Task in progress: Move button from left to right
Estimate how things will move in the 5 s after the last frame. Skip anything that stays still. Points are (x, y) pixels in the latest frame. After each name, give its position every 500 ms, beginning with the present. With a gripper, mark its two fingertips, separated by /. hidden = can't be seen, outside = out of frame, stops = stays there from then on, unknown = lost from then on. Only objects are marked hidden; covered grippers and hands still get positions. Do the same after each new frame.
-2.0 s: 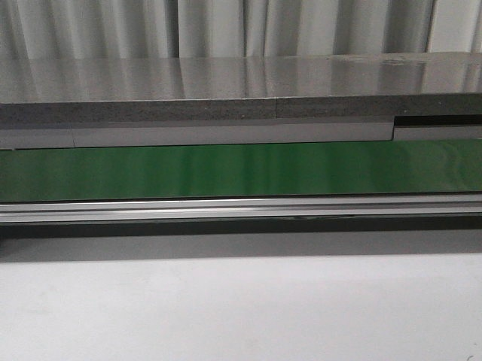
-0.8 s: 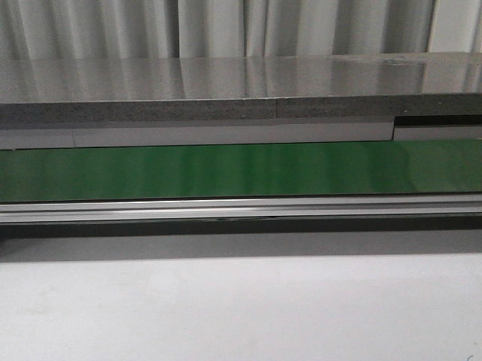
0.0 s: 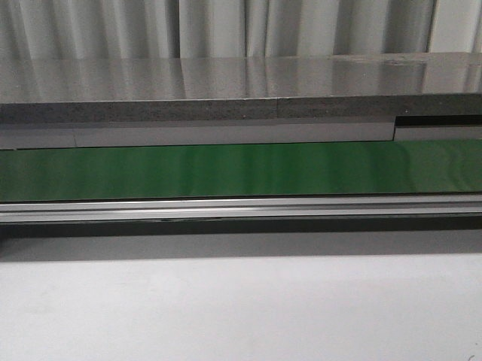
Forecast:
black push button with yellow cap: hidden hidden hidden hidden hidden (35, 162) (62, 162) (96, 161) (128, 160) (159, 160) (190, 159)
robot's left gripper: outside outside outside outside/(13, 168) outside/(5, 111) outside outside stops

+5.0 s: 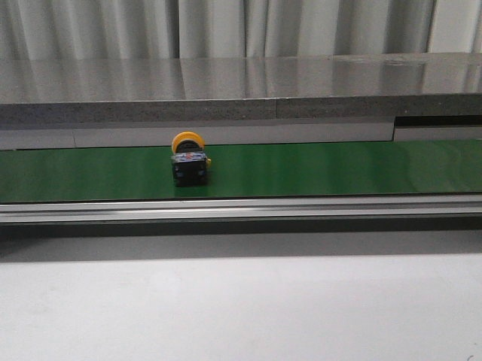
black push button with yellow cap: (190, 159) (224, 158) (256, 157) (287, 157) (318, 156) (349, 155) hidden hidden hidden hidden hidden
robot's right gripper: outside outside outside outside (384, 79)/(441, 84) (330, 139)/(378, 138) (340, 170)/(376, 166) (369, 134)/(402, 133) outside outside outside

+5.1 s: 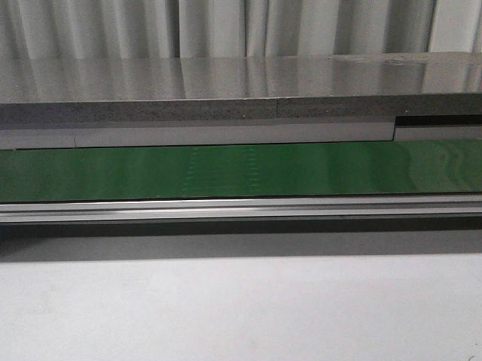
robot's right gripper: outside outside outside (447, 5)/outside (473, 11)/outside outside outside stops

